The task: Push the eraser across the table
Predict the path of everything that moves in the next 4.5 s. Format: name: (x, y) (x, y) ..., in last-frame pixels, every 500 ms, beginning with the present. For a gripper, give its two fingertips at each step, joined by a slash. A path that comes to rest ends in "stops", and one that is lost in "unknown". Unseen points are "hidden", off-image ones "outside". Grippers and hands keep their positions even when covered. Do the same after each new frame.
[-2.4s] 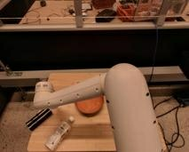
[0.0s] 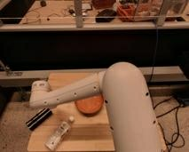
robot's right gripper: (56, 105)/(55, 104) (56, 105)/(55, 105) (56, 105)/(55, 105) (56, 105)/(55, 104) (56, 105)/(55, 105) (56, 106)/(55, 106) (56, 108)/(55, 107) (55, 108)/(54, 108) (53, 109)/(52, 108) (50, 109)/(49, 109)

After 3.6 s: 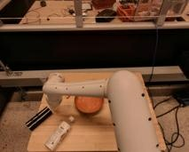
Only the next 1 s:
robot's right gripper: (55, 108)/(54, 108) (53, 109)/(52, 108) (49, 110)/(48, 109)

